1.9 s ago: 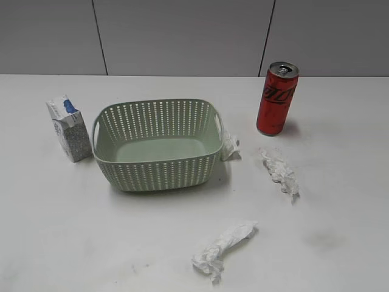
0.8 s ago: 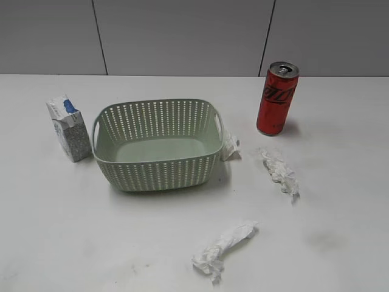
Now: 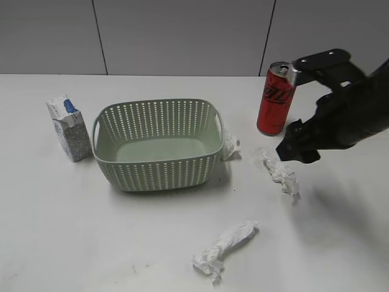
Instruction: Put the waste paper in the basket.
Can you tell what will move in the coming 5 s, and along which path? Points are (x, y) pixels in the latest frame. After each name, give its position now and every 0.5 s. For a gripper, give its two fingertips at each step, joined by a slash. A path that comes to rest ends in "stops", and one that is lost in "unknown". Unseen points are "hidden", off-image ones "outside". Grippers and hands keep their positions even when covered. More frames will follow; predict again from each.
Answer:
crumpled white tissue: (280, 172) (280, 172) (281, 174) (281, 167) (231, 89) (180, 119) (159, 147) stops
robot's right gripper: (287, 152)/(316, 140) (267, 170)/(293, 160) (270, 173)/(287, 167) (284, 173)/(284, 173) (232, 79)/(232, 79) (163, 87)/(172, 81) (153, 106)/(183, 89) (232, 138)/(260, 123) (242, 139)/(268, 137) (233, 129)/(257, 128) (231, 134)/(255, 133)

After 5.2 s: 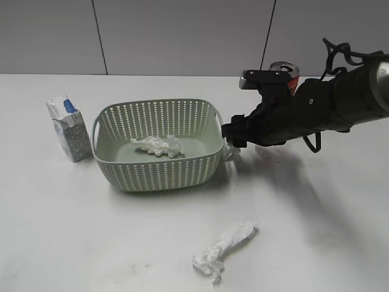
crumpled white tissue: (158, 146) (151, 142) (146, 138) stops
small crumpled white tissue: (228, 146) (227, 148) (227, 149) (227, 149) (225, 151) (212, 118) (173, 73) (145, 102) (147, 120) (149, 138) (151, 149)
green plastic basket: (158, 145) (149, 141) (142, 138) stops
robot's right gripper: (230, 137)/(254, 136) (230, 150)/(253, 148) (230, 150)/(251, 147) (216, 149)/(241, 141) (222, 158)/(236, 152) (232, 127)/(232, 127) (161, 63)/(161, 63) (142, 121)/(169, 98) (177, 133)/(202, 107) (229, 237)/(244, 204) (217, 255)/(226, 218)

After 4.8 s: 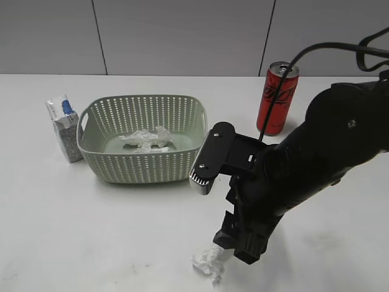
crumpled white tissue: (146, 138) (146, 138) (146, 138) (146, 138) (146, 138) (149, 140) stops
long twisted white tissue: (224, 249) (222, 251) (221, 252) (193, 202) (149, 89) (141, 77) (132, 145) stops
robot's right gripper: (224, 238)/(234, 203) (210, 269)/(219, 233) (213, 263)/(218, 245) (205, 241)/(206, 238) (136, 56)/(139, 53) (135, 86)/(144, 79) (120, 81)/(155, 64) (212, 18)/(242, 15) (345, 61)/(378, 56) (380, 114)/outside outside

